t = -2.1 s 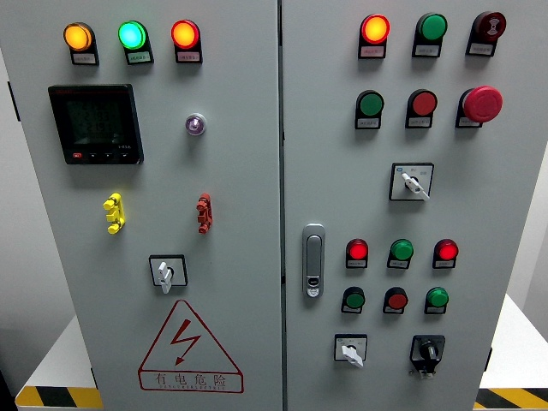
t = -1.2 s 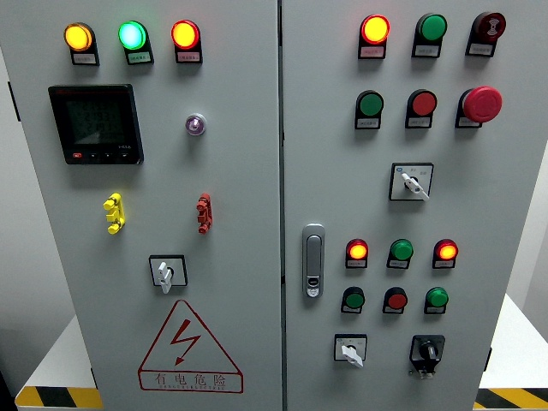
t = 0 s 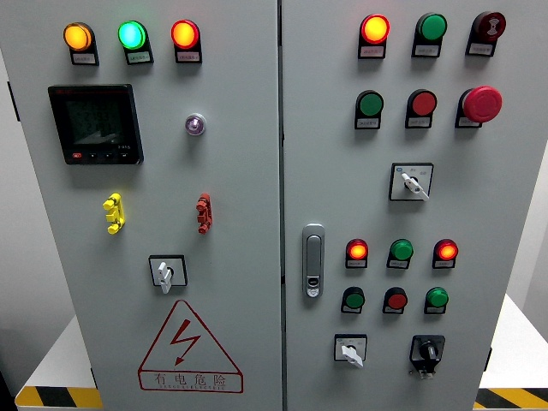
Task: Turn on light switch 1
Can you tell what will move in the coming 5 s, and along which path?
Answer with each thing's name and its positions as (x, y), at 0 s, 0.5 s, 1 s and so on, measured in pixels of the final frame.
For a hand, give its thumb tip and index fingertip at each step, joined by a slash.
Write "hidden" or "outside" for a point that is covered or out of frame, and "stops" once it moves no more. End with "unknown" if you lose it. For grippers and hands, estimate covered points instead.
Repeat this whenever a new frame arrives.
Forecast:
gray five-fingered robot hand: outside outside outside outside (192, 405)/(189, 401) (182, 370)/(178, 358) (165, 326)/(160, 322) (167, 298)/(158, 298) (168, 288)/(158, 290) (170, 283)/(158, 289) (172, 278)/(158, 288)

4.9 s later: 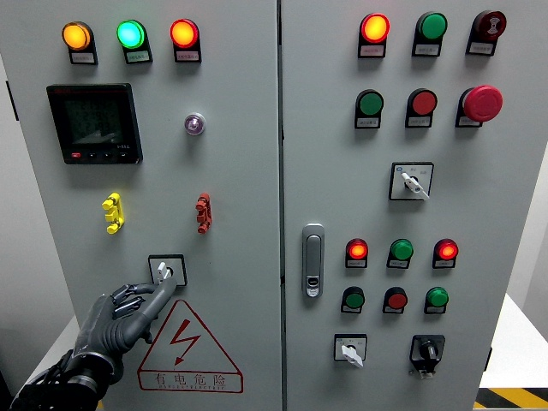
gray five-fingered robot hand: (171, 279)/(158, 289) (174, 274)/(159, 285) (172, 268)/(159, 282) (169, 270)/(160, 284) (168, 269)/(160, 283) (169, 268)/(161, 283) (171, 269)/(162, 283) (172, 267)/(163, 283) (172, 265)/(164, 282) (174, 268)/(164, 283) (169, 266)/(164, 281)

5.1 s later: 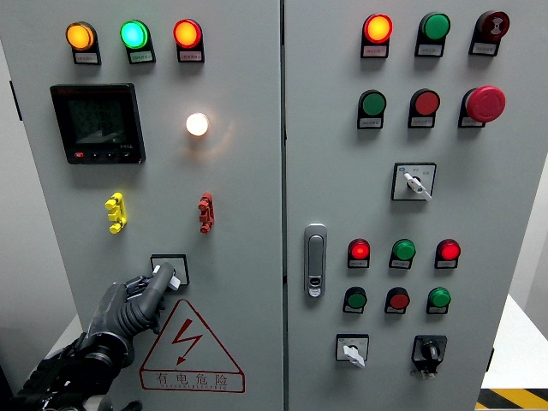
gray five-fingered robot hand: (168, 265)/(164, 281) (165, 265)/(161, 281) (176, 267)/(159, 285) (176, 271)/(159, 289) (173, 282)/(158, 299) (176, 298)/(163, 311) (166, 342)/(157, 348) outside outside outside outside

